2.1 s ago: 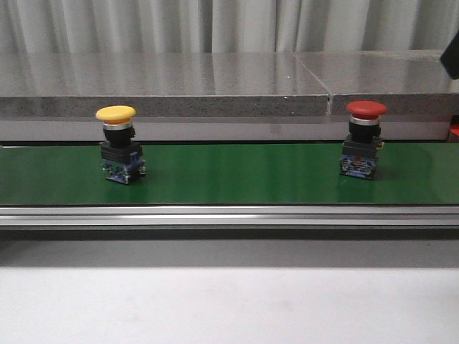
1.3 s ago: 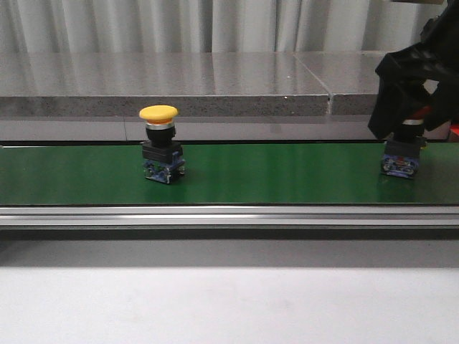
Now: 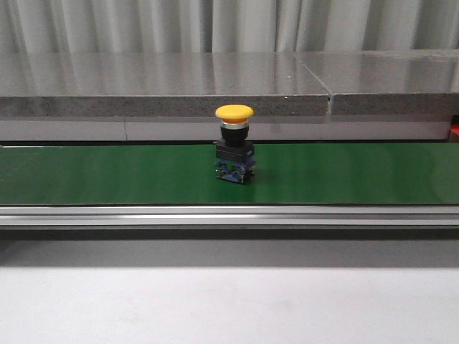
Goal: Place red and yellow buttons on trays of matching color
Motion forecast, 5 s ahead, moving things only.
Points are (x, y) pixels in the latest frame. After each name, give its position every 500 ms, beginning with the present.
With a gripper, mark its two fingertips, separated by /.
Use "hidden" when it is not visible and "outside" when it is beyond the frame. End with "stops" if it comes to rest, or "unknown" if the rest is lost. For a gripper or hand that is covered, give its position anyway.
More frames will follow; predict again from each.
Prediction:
yellow mushroom push button: (235, 144) (262, 144) (289, 143) (315, 143) (340, 143) (368, 143) (397, 143) (426, 143) (455, 143) (458, 142) (458, 136)
robot's right gripper: outside outside outside outside outside outside outside outside (450, 115)/outside (448, 135)/outside (453, 112)/outside

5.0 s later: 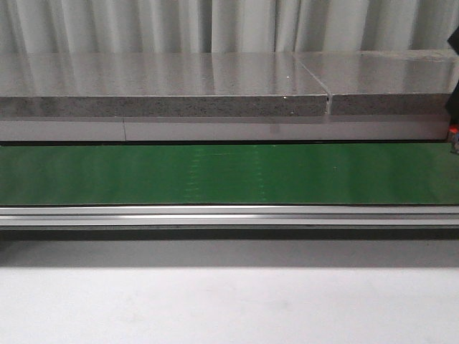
robot's right gripper: (453, 112)/outside outside outside outside outside outside outside outside outside outside outside

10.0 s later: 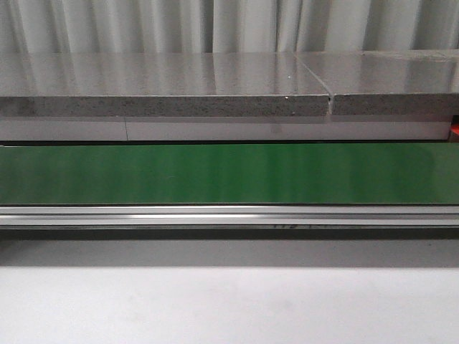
red mushroom push button: hidden hidden hidden hidden hidden (1, 145) (16, 144) (35, 142) (61, 142) (87, 141) (114, 141)

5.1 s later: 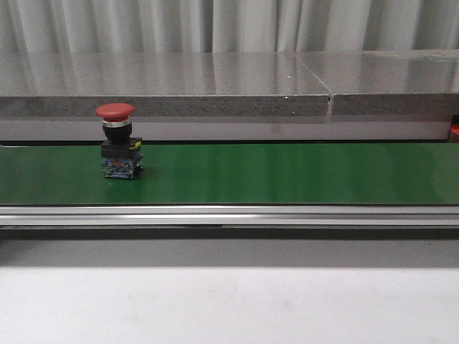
red mushroom push button: (119, 141) (146, 141) (173, 141) (199, 140) (224, 140) (251, 140) (278, 140) (306, 140) (334, 140) (361, 140) (389, 139)
yellow mushroom push button: hidden hidden hidden hidden hidden (1, 159) (4, 145) (29, 145) (53, 144) (78, 144) (105, 144)

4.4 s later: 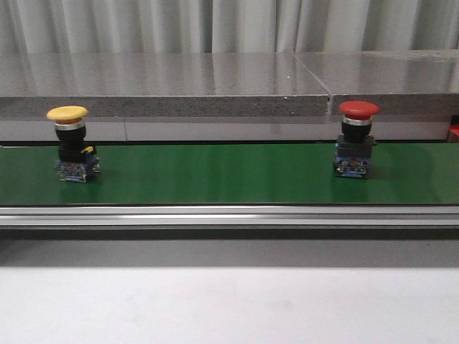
red mushroom push button: (356, 140) (383, 139) (411, 139) (437, 139) (457, 140) (458, 93) hidden hidden hidden hidden hidden
yellow mushroom push button: (73, 144) (100, 144) (126, 144) (153, 143) (180, 143) (206, 143) (235, 143) (263, 143) (290, 143) (317, 142) (339, 142)
robot's right gripper: outside outside outside outside (440, 115)/outside (444, 87)/outside outside outside outside outside outside

